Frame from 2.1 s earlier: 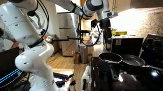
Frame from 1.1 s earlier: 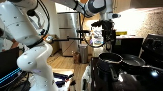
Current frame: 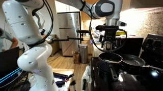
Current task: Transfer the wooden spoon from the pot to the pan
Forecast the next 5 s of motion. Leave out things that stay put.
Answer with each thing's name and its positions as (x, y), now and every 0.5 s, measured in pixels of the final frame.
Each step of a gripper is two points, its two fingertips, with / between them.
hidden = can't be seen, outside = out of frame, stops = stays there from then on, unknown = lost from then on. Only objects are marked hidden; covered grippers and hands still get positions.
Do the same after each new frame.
wooden slotted spoon: (112, 62) (112, 62) (112, 62) (112, 62) (112, 62) (113, 60) (113, 58) (114, 54) (115, 46) (118, 45) (125, 48)
gripper: (113, 51)/(103, 48) (116, 55)/(104, 52) (119, 59)/(107, 56) (120, 63)/(107, 60) (121, 65)/(109, 63) (119, 66)/(113, 65) (116, 63)/(112, 62) (116, 55)/(112, 54) (116, 45)/(112, 44) (116, 46)/(112, 45) (132, 47)/(127, 47)

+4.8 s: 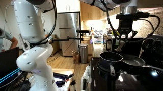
wooden slotted spoon: (121, 46) (132, 51) (138, 56) (137, 58) (135, 60) (134, 60) (133, 60) (130, 61) (129, 62) (128, 62) (130, 62)
gripper: (124, 46)/(119, 46) (142, 50)/(137, 50) (149, 56)/(144, 56) (146, 58)/(141, 58) (137, 60)/(132, 59) (137, 61)/(132, 60) (134, 61)/(130, 60) (130, 62)/(126, 61) (130, 62)/(126, 61) (130, 63)/(126, 62) (133, 66)/(126, 63)

